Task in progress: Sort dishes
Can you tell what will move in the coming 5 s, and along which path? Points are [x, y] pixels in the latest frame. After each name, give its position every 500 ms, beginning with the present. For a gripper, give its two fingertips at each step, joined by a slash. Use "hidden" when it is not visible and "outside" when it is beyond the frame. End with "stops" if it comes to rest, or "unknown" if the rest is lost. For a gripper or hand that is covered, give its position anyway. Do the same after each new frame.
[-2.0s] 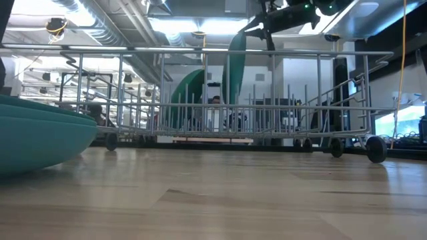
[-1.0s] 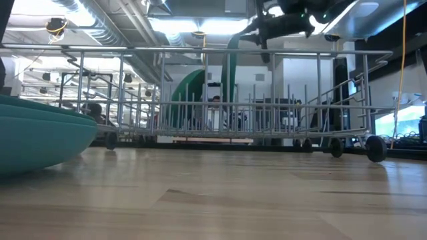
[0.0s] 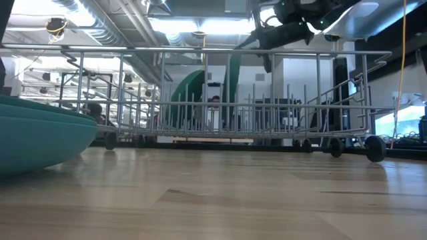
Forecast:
dark green plate: [232, 90] [234, 97] [234, 97] [234, 97] [234, 97] [235, 97] [236, 97] [237, 97] [241, 98] [244, 99] [244, 99]
right gripper: [234, 49]/[238, 53] [236, 65]/[242, 67] [236, 65]/[242, 67] [235, 65]/[241, 67] [235, 65]/[241, 67] [234, 64]/[242, 68] [234, 62]/[243, 69] [234, 60]/[245, 70] [241, 65]/[253, 83] [258, 69]/[270, 89] [278, 39]/[279, 66]

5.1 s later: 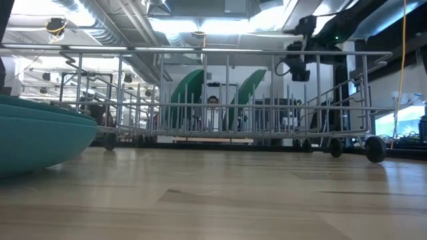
right gripper: [282, 31]/[280, 60] [291, 19]/[288, 54] [300, 7]/[296, 49] [317, 0]/[308, 32] outside outside outside outside outside outside outside

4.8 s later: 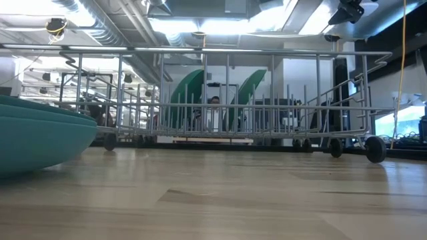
dark green plate: [37, 119] [37, 119] [37, 119] [38, 118] [40, 117] [45, 113] [39, 109] [31, 107] [42, 113] [49, 106] [51, 90]
teal plate: [37, 129] [37, 129] [37, 129] [38, 129] [42, 129] [47, 127] [40, 124] [32, 123] [43, 127] [52, 127] [55, 125]
teal plate: [38, 142] [38, 142] [38, 142] [39, 142] [43, 143] [49, 144] [42, 141] [33, 139] [44, 143] [54, 145] [58, 145]

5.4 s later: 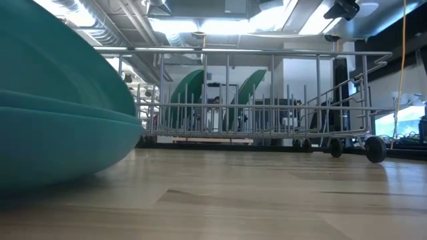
dark green plate: [53, 77] [57, 82] [59, 92] [59, 92] [59, 92] [56, 89] [51, 85] [49, 85] [49, 80] [52, 54] [55, 37]
teal plate: [57, 125] [60, 125] [60, 123] [60, 123] [60, 123] [57, 119] [51, 113] [48, 113] [47, 108] [48, 81] [49, 61]
teal plate: [60, 145] [62, 146] [61, 146] [61, 146] [61, 146] [57, 145] [49, 144] [47, 144] [45, 143] [44, 141] [44, 137]

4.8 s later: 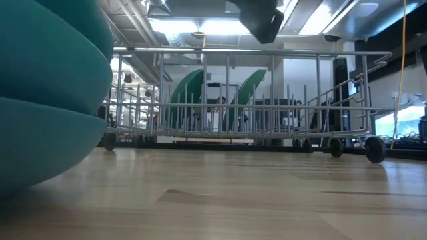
dark green plate: [55, 39] [63, 38] [105, 44] [141, 46] [146, 49] [147, 52] [158, 50] [170, 49] [170, 55] [165, 57] [151, 59]
teal plate: [49, 65] [56, 61] [89, 75] [122, 76] [129, 75] [130, 74] [138, 77] [148, 80] [149, 81] [142, 85] [131, 88]
teal plate: [44, 139] [50, 132] [82, 115] [111, 107] [113, 110] [110, 126] [121, 117] [131, 107] [128, 119] [127, 126] [117, 133]
right gripper: outside outside outside [207, 0]/[201, 41] [210, 0]/[203, 62] [210, 0]/[204, 82] [220, 3]/[215, 93] [228, 15]/[225, 91] [221, 40]/[222, 83] [214, 63]/[217, 84] [208, 69]/[211, 86]

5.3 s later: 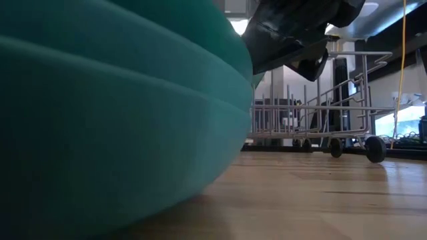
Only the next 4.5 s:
dark green plate: [143, 60] [143, 60] [197, 57] hidden hidden hidden hidden hidden hidden hidden
teal plate: [124, 90] [124, 90] [170, 80] [200, 80] [223, 80] [223, 80] [223, 80] [223, 80] hidden hidden
teal plate: [112, 137] [112, 137] [148, 123] [173, 121] [193, 120] [193, 120] [193, 120] [195, 120] [204, 120] [213, 120]
right gripper: [204, 73]/[207, 87] [197, 73]/[200, 87] [220, 70]/[223, 83] outside outside outside outside outside outside outside

